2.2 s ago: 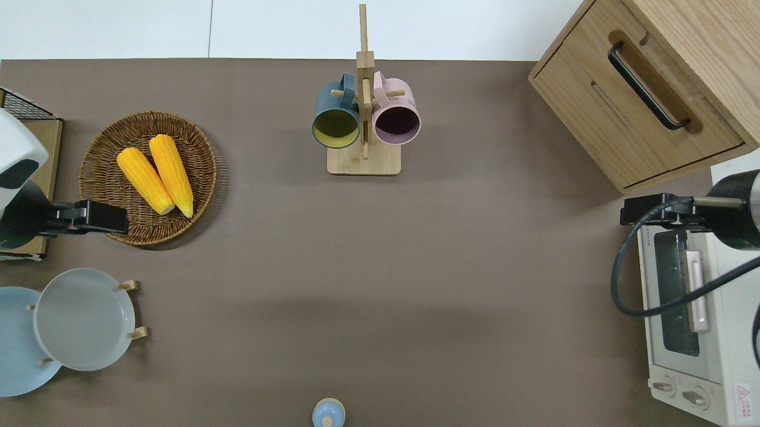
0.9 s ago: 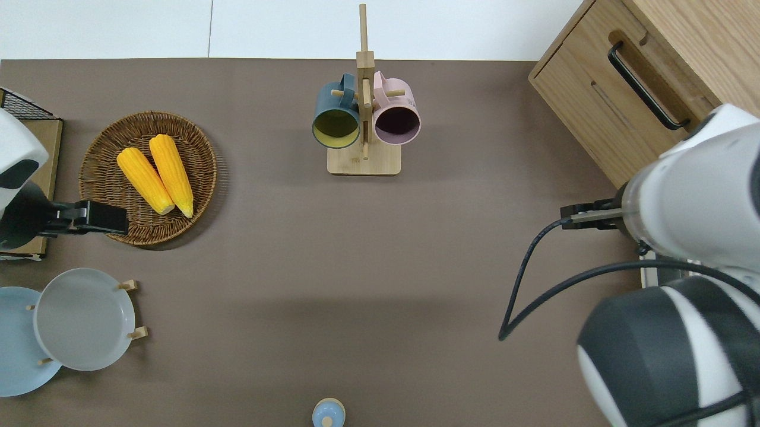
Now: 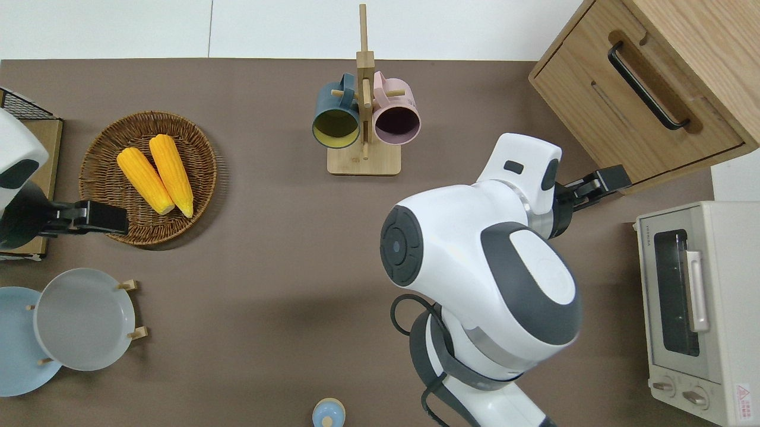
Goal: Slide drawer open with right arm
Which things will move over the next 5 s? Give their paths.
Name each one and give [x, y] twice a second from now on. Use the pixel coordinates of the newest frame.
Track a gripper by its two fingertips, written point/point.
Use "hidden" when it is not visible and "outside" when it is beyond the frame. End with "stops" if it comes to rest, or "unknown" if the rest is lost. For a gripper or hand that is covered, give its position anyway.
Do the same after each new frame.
wooden drawer with black handle: [710, 43] [710, 43] [710, 43] [710, 43] [710, 43] [710, 43] [710, 43] [709, 44] [704, 47] [689, 57] [671, 69]
small green carton: hidden hidden hidden hidden hidden hidden hidden hidden hidden [671, 93] [653, 106]
right gripper: [627, 174]/[619, 185] [599, 150]/[591, 159] [625, 128]/[615, 135] [640, 110]/[630, 117] [655, 92]/[646, 100] [666, 78]/[657, 86] [661, 81]/[655, 87] [653, 86]/[649, 92] [644, 93]/[640, 98] [628, 104]/[625, 110] [607, 118]/[605, 124]

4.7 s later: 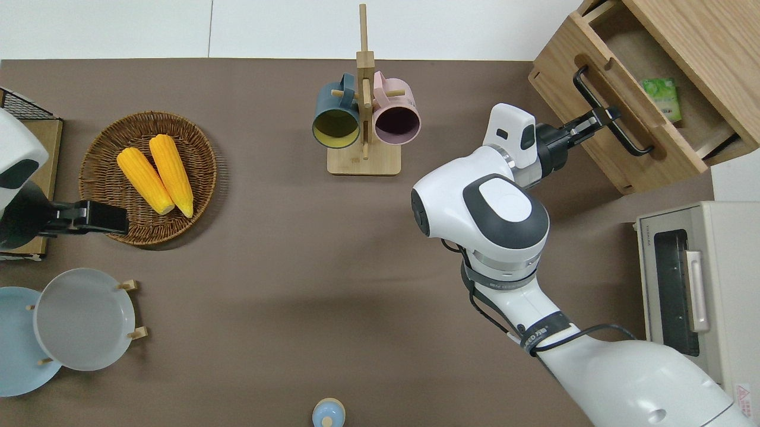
wooden drawer with black handle: [678, 64] [665, 74] [636, 95] [617, 111] [604, 121] [596, 127] stops
small green carton: [660, 101] [646, 111] [617, 132] [597, 148] [584, 159] [576, 165] stops
right gripper: [615, 113]/[613, 119] [601, 123]/[598, 129] [569, 148]/[567, 153] [548, 166]/[545, 171] [534, 179]/[532, 184] [526, 185]/[524, 190] [524, 191]/[521, 195] [526, 197]/[523, 202] [531, 202]/[527, 208] [535, 207]/[531, 214] [555, 214]/[552, 223]

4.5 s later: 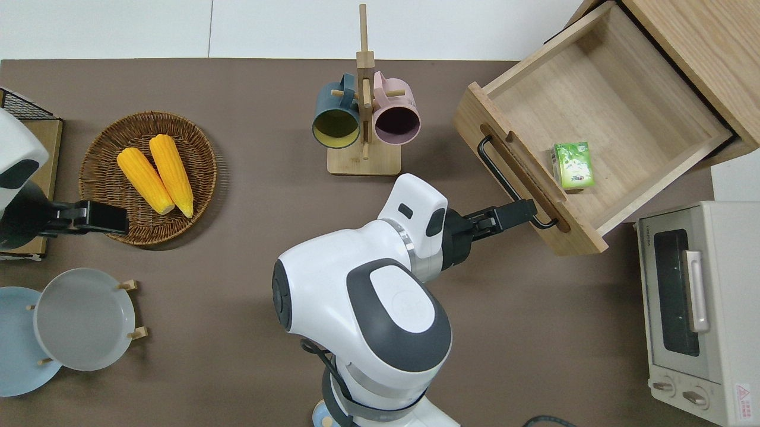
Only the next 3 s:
right gripper: [536, 208]/[531, 215] [557, 214]/[553, 223] [578, 221]/[576, 232] [599, 227]/[599, 239] [630, 217]/[630, 229] [654, 208]/[653, 221] [660, 206]/[658, 221]

